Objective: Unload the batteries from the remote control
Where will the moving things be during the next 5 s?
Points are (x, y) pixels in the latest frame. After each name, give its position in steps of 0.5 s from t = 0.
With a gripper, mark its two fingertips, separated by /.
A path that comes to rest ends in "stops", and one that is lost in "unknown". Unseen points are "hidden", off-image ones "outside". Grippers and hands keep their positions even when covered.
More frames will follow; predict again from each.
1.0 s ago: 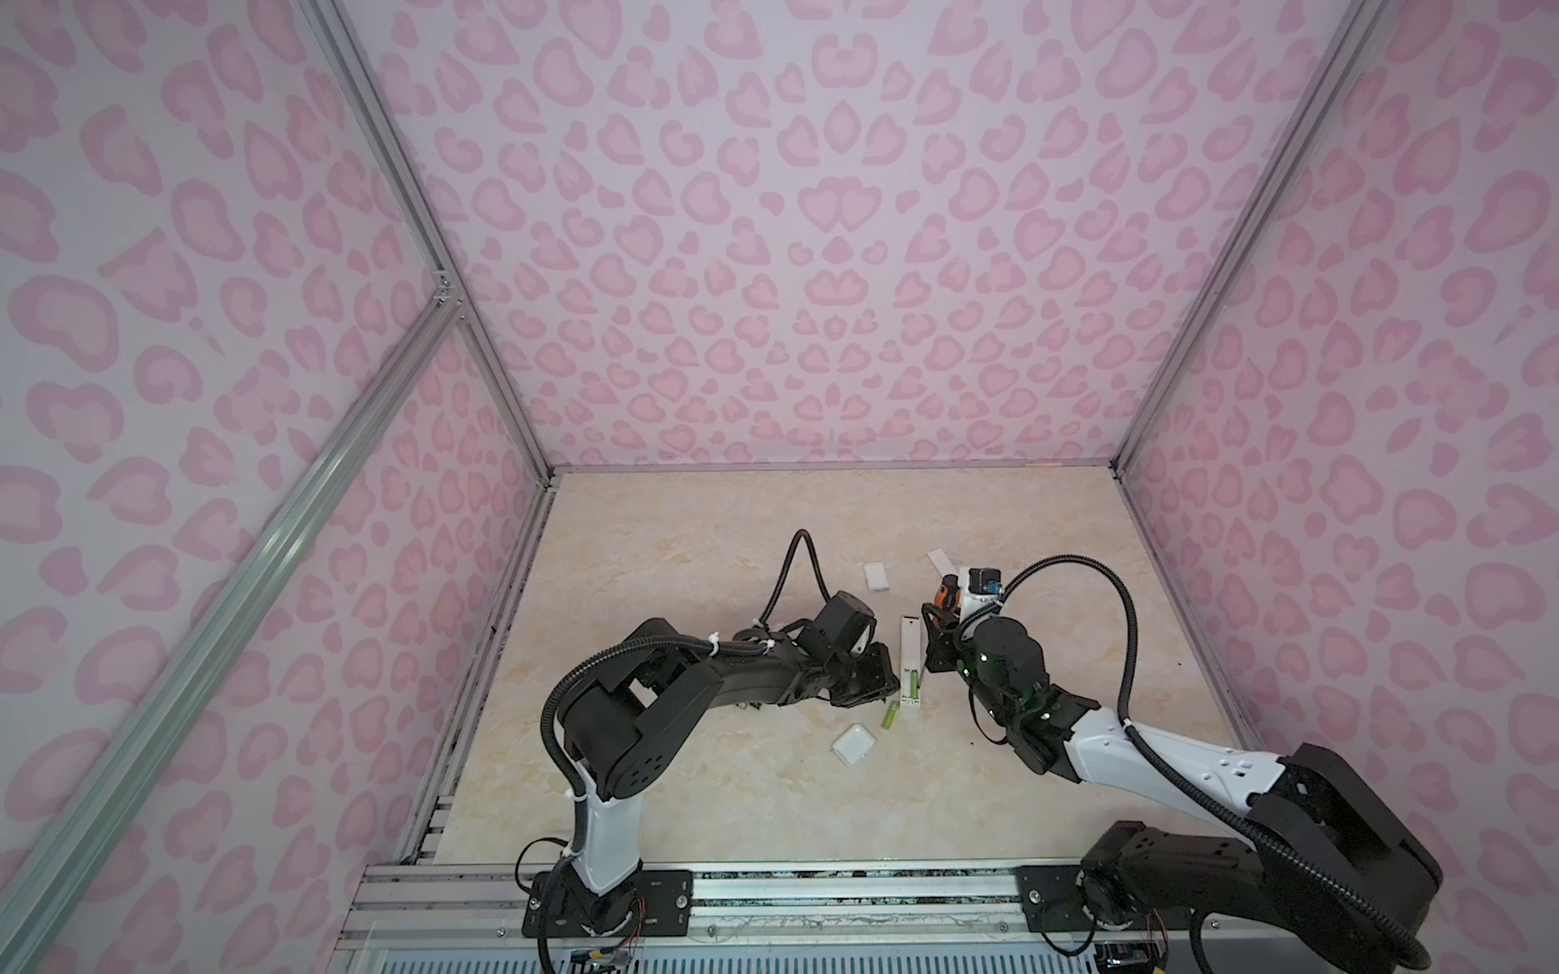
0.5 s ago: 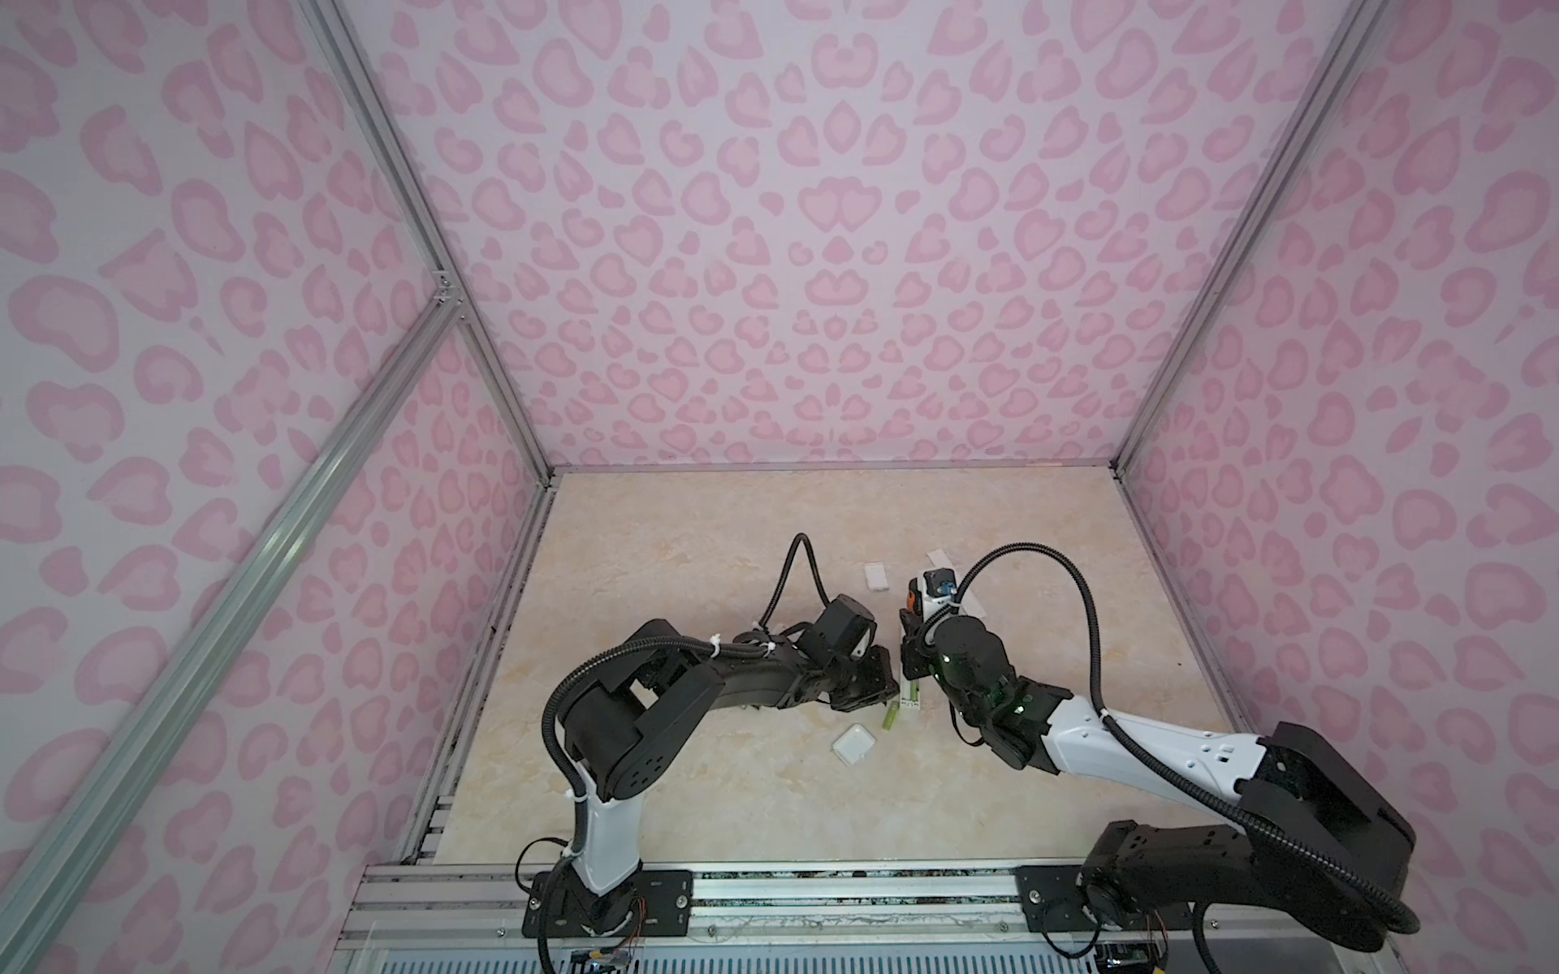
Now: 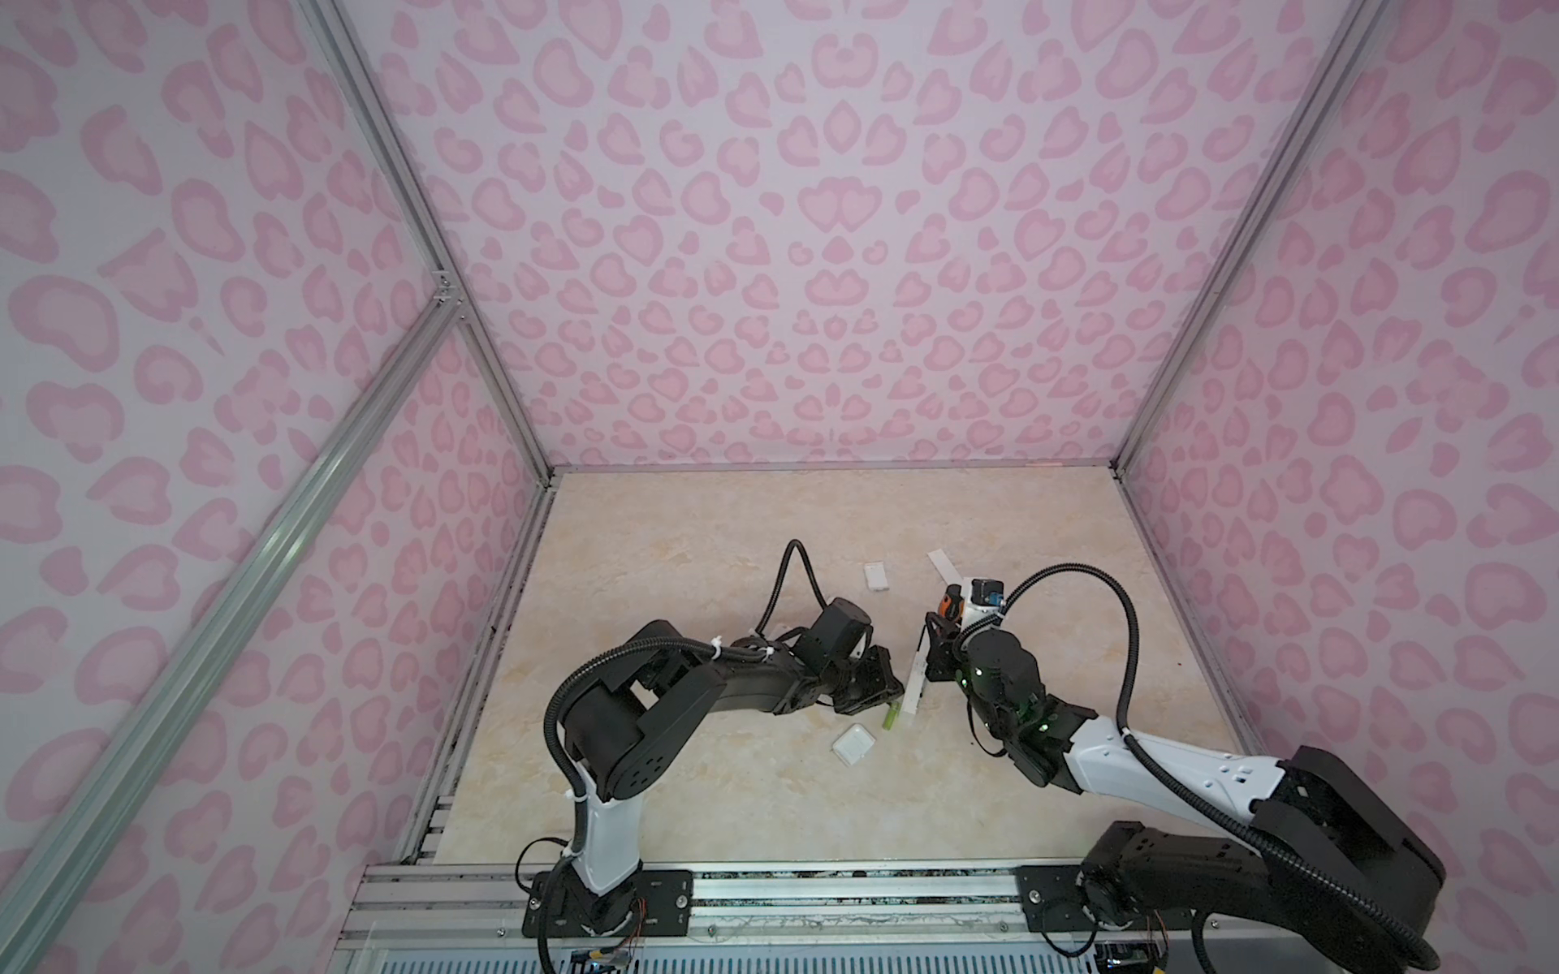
orange-handled screwdriver: (940, 633) (938, 629) (937, 626) (931, 626) (928, 626) (945, 628) (934, 631) (928, 633) (941, 632) (930, 639) (912, 647)
green battery: hidden hidden hidden (918, 696) (921, 696) (921, 696) (921, 696) (921, 696) (921, 696) hidden (952, 828)
robot's right gripper: (930, 616)/(941, 616) (945, 604)/(956, 605) (932, 604)/(944, 604) (919, 609)/(931, 607) (917, 609)/(929, 607) (934, 609)/(945, 609) (940, 609)/(951, 610) (911, 617)/(924, 614) (929, 613)/(941, 613) (928, 613)/(940, 613) (897, 632)/(910, 629)

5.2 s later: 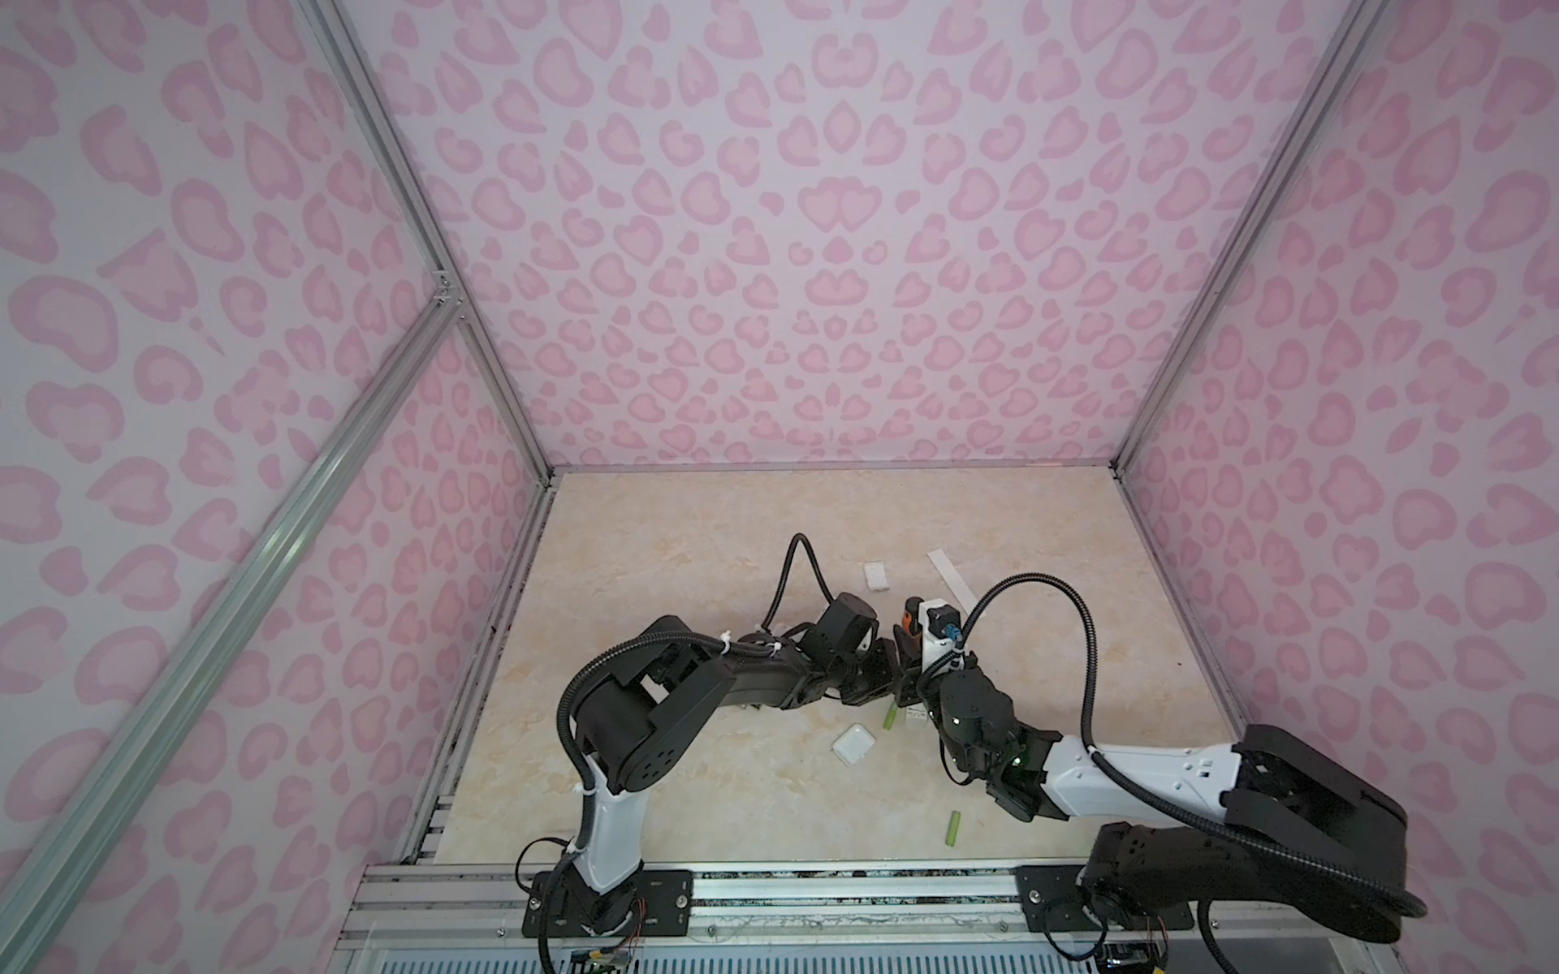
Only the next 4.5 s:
orange-handled screwdriver: (909, 648) (988, 643) (1043, 716) (1036, 727) (1028, 738) stops
green battery: (952, 828) (1002, 843) stops
robot's left gripper: (908, 680)/(909, 680) (899, 677)/(907, 673) (893, 661)/(904, 658) (867, 676)/(879, 676) (859, 680)/(871, 681) (800, 648)/(814, 648) (643, 601)/(694, 591) (596, 606)/(658, 597) (565, 630)/(626, 614) (584, 611)/(643, 599)
robot's right gripper: (899, 626)/(912, 623) (1001, 610)/(1014, 613) (1043, 683)/(1057, 688) (1027, 708)/(1045, 713) (1024, 706)/(1048, 714) (1027, 683)/(1052, 691) (1043, 620)/(1111, 640) (1039, 617)/(1105, 630) (1031, 597)/(1095, 606) (1032, 609)/(1098, 617)

